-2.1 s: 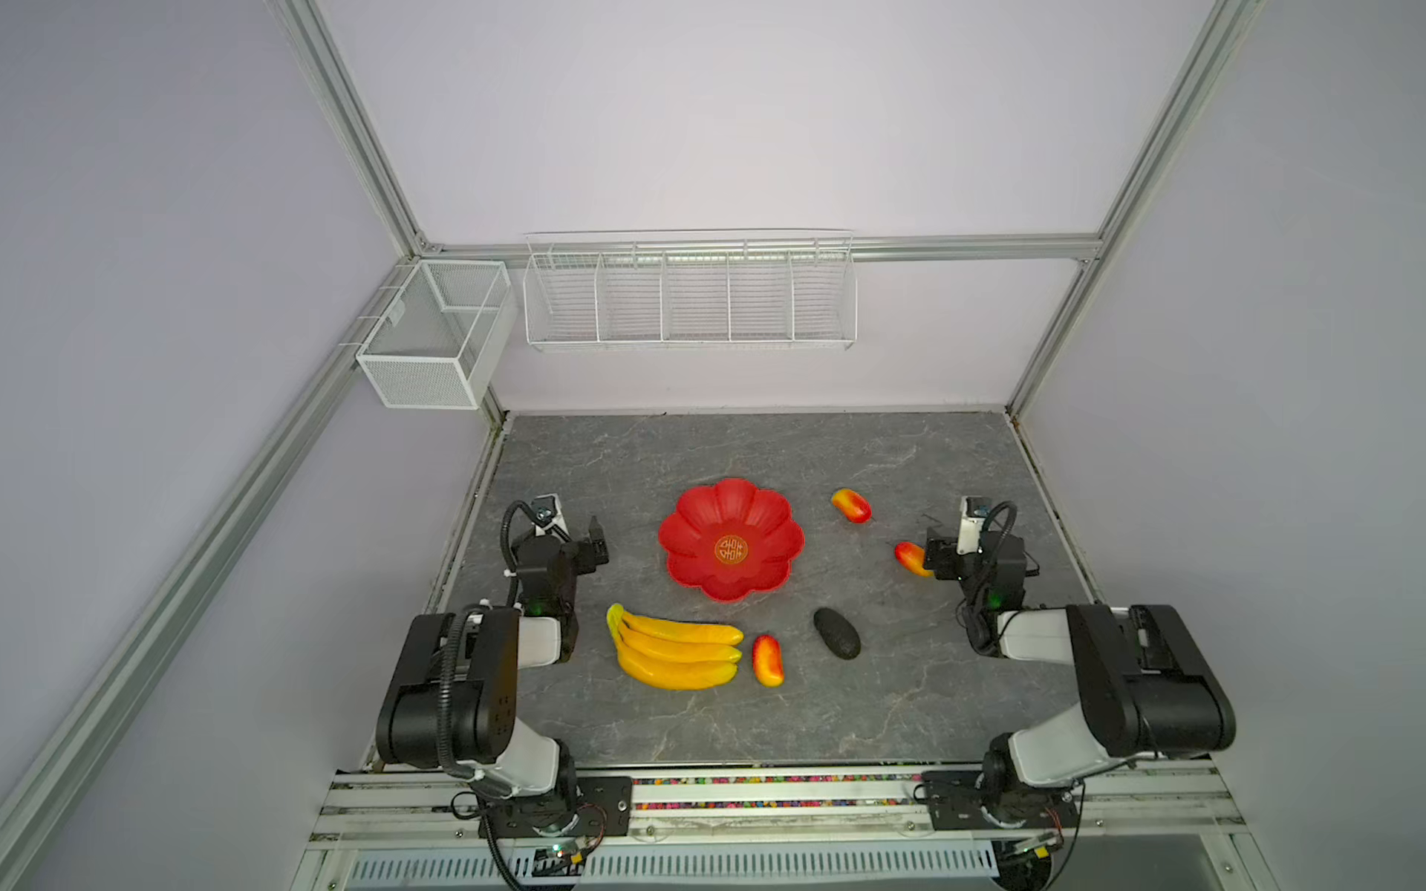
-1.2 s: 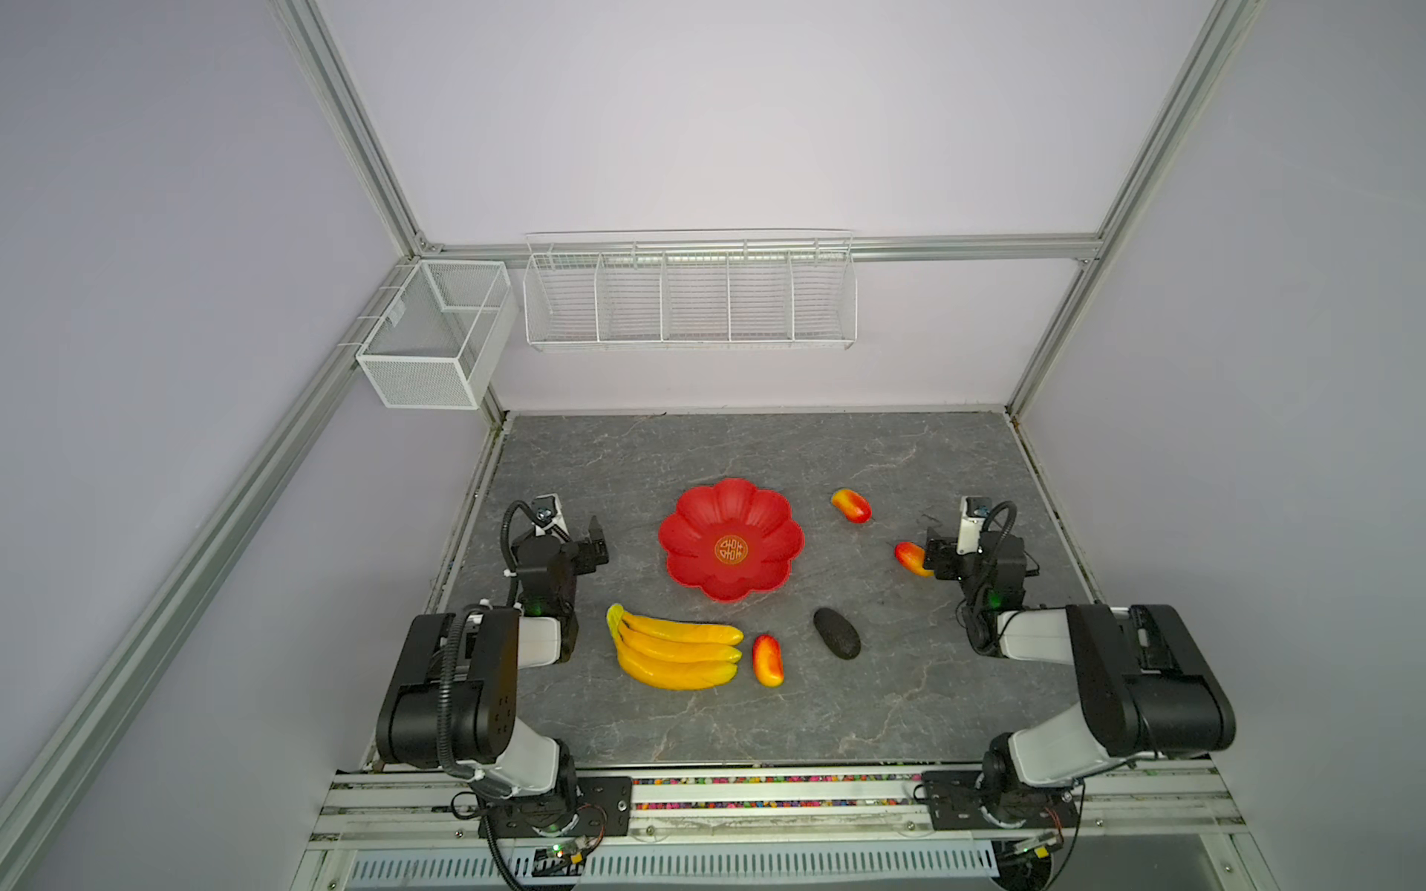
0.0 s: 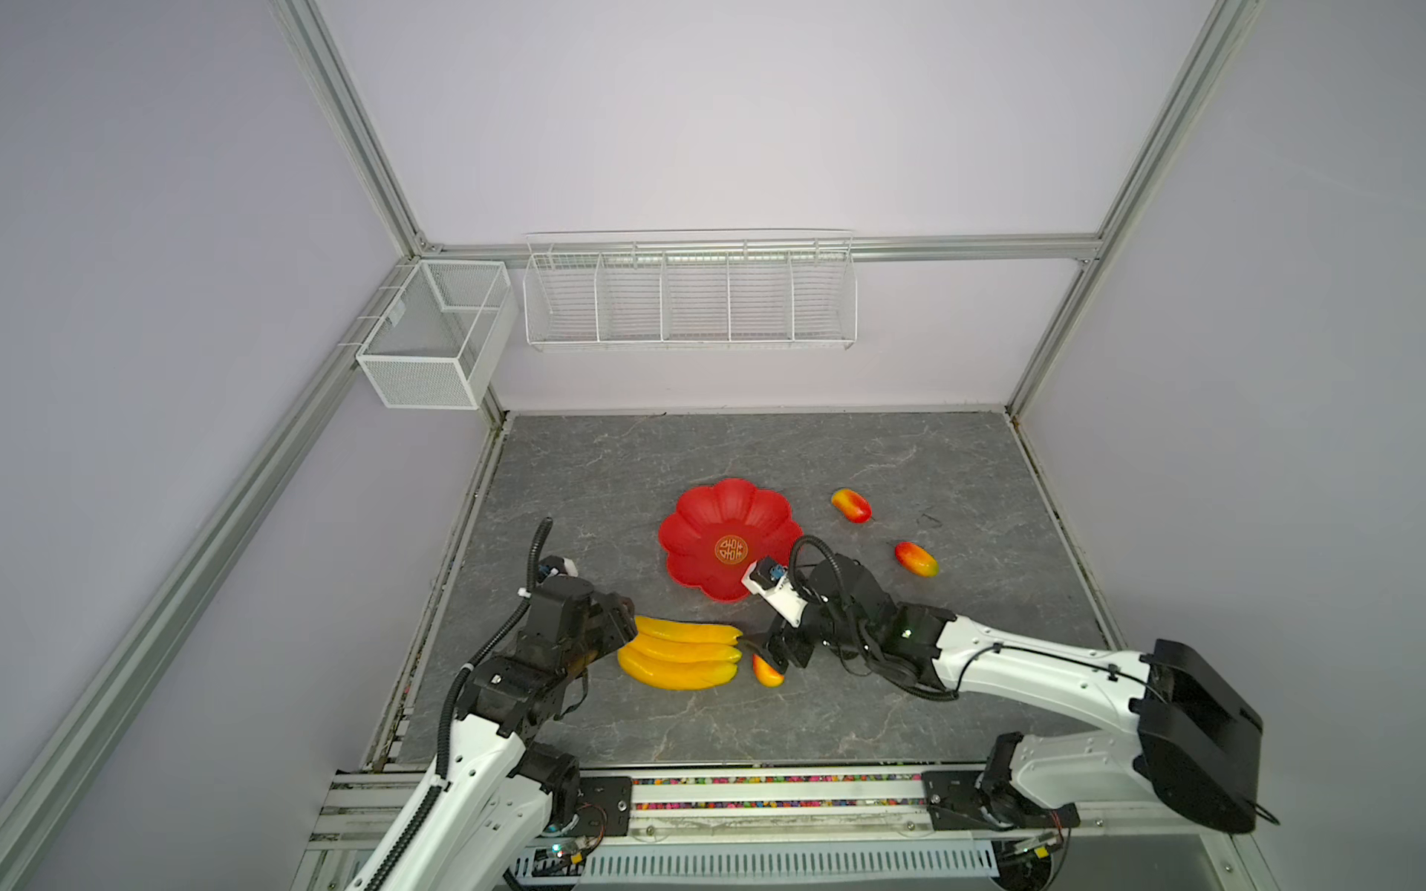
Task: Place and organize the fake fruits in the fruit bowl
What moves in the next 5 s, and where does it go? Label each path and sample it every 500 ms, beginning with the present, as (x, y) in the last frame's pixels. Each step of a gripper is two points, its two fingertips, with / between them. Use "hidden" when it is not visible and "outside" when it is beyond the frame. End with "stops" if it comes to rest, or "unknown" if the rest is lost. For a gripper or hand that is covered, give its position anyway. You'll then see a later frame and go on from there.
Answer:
yellow banana bunch: (673, 650) (674, 647) (684, 629) (708, 578) (720, 523) (728, 535) stops
dark avocado: hidden (835, 633) (835, 633) (835, 633) (835, 633) (835, 633) (835, 633) (835, 633) (831, 629) (756, 574) (721, 563)
robot's left gripper: (593, 625)/(631, 605) (613, 643)/(632, 634) (629, 632)/(634, 629) (644, 542)/(650, 540) (668, 506)/(673, 505) (684, 509)/(689, 508) (669, 495)/(710, 495) (645, 558)/(701, 568) (652, 592)/(702, 607) (626, 587)/(682, 593) (595, 584)/(655, 581)
robot's right gripper: (739, 640)/(764, 593) (748, 620)/(775, 580) (753, 609)/(780, 575) (794, 577)/(827, 553) (817, 559)/(853, 544) (808, 568)/(842, 553) (812, 574)/(848, 559) (830, 641)/(878, 627) (824, 641)/(850, 631) (757, 576)/(776, 558) (719, 585)/(731, 566)

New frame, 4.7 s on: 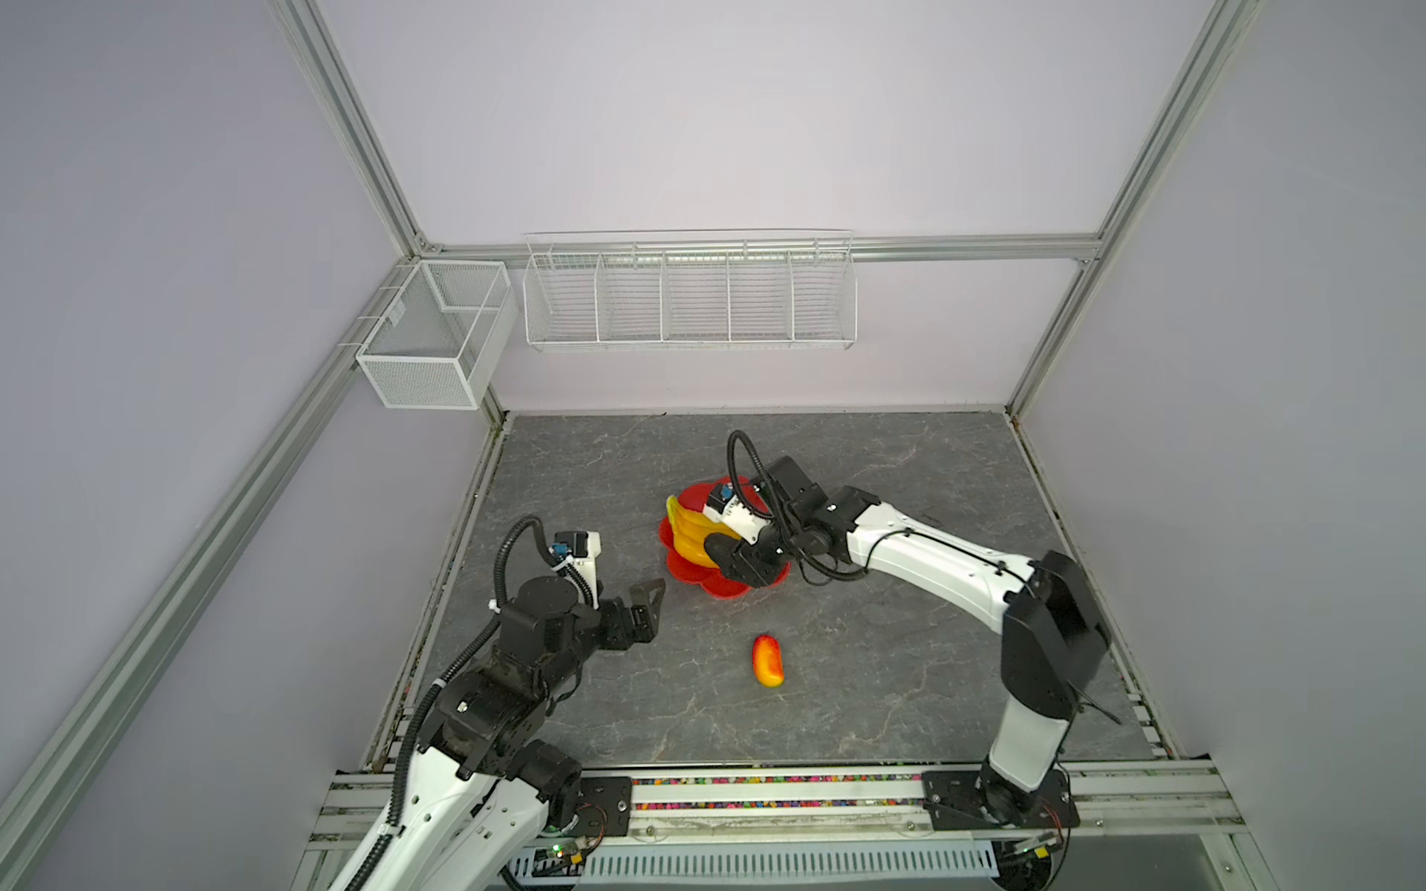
red-yellow mango: (766, 659) (766, 659) (766, 659) (766, 659) (766, 659) (770, 652) (758, 582) (766, 559) stops
robot's left gripper: (604, 584)/(663, 584) (594, 583)/(653, 581) (594, 583)/(654, 582) (625, 590)/(681, 590) (650, 602)/(703, 605) stops
robot's right gripper: (725, 573)/(740, 554) (716, 582)/(728, 562) (716, 587)/(732, 559) (749, 570)/(784, 539) (756, 662)/(801, 643) (758, 648)/(785, 638) (740, 563)/(761, 548) (751, 561)/(770, 542) (747, 554)/(780, 525) (833, 496)/(875, 490) (838, 503)/(864, 498)

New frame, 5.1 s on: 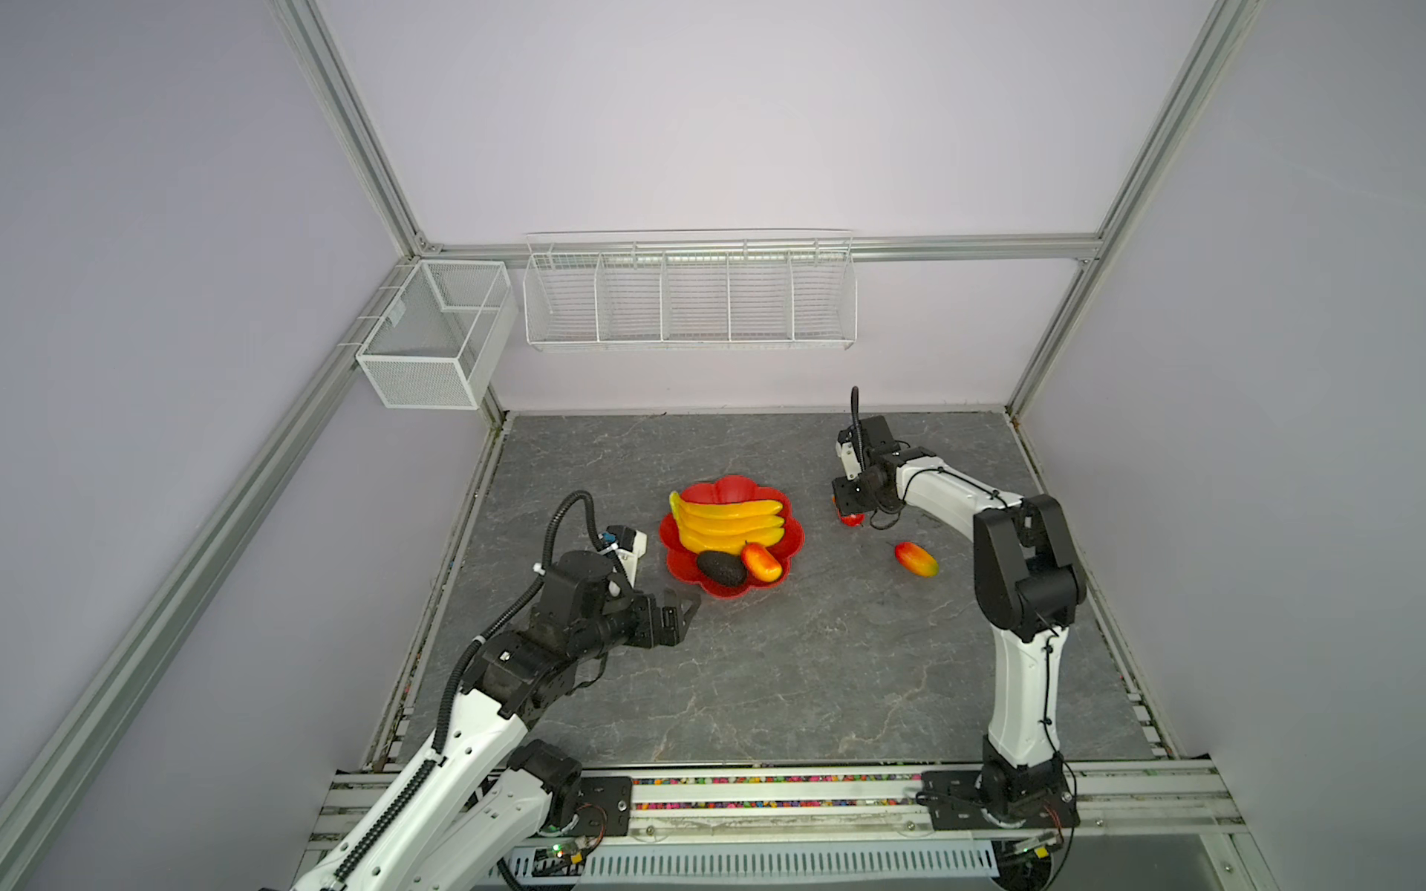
red-yellow mango: (849, 508) (780, 501) (700, 557) hidden (682, 552) stops
red-yellow mango: (916, 559) (916, 559) hidden hidden hidden (916, 559) (881, 540) (794, 492) (745, 485) (729, 489) (729, 489)
robot's right gripper: (837, 503)/(859, 498) (770, 504)/(791, 492) (686, 565)/(706, 553) (664, 551)/(690, 537) (752, 539)/(796, 524) (886, 559)/(938, 556) (893, 564)/(926, 559) (804, 521)/(826, 511) (726, 498)/(746, 487) (713, 488)/(736, 474) (714, 496)/(751, 471)

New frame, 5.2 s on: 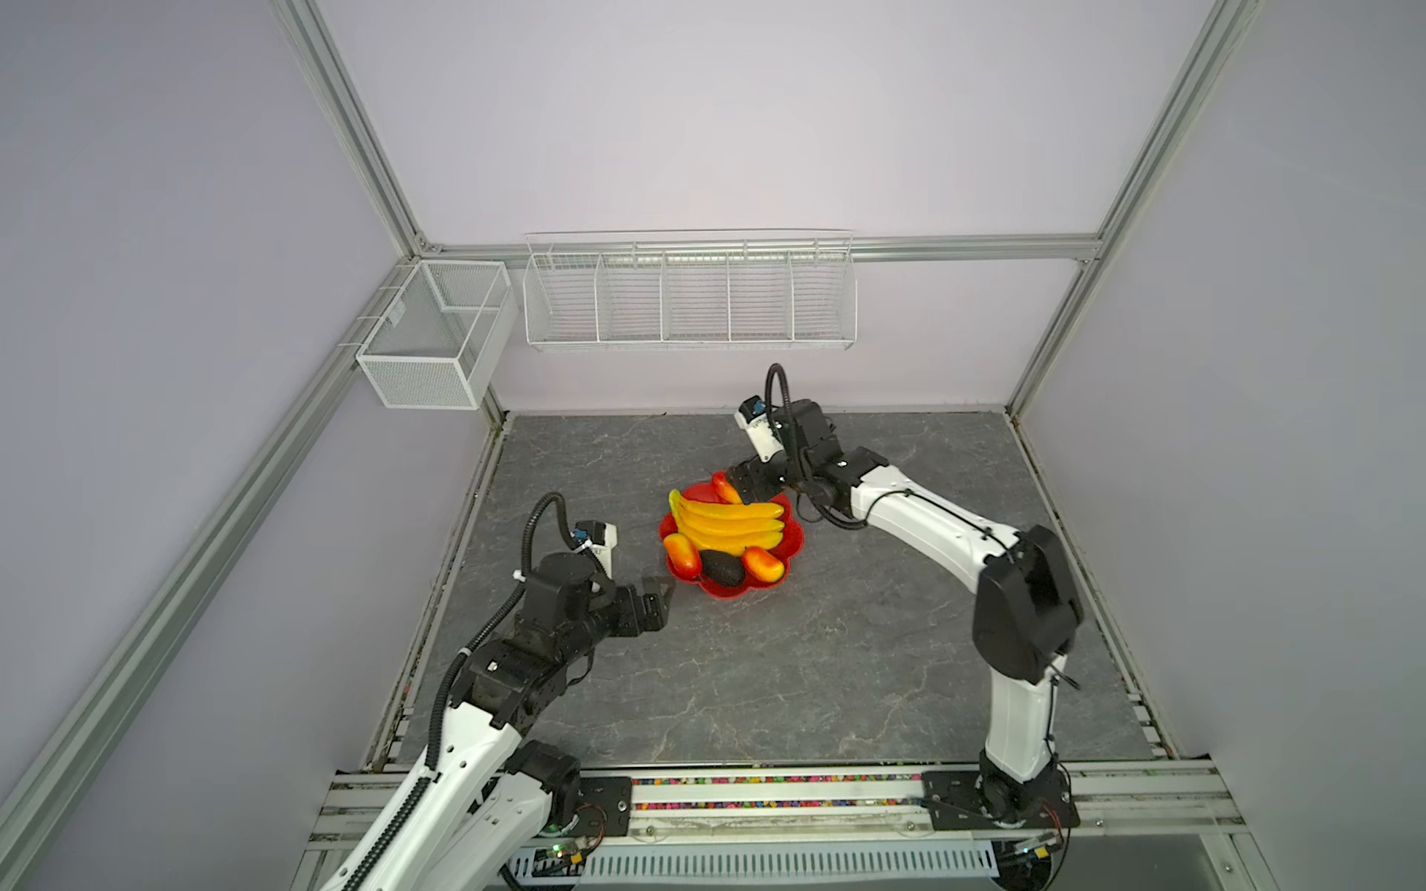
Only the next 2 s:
robot's left gripper: (616, 584)/(672, 581) (497, 570)/(559, 545) (511, 548)/(567, 527) (527, 535)/(583, 520) (530, 530)/(586, 517)
robot's right gripper: (728, 477)/(767, 454) (946, 537)/(999, 549) (929, 540)/(979, 542) stops

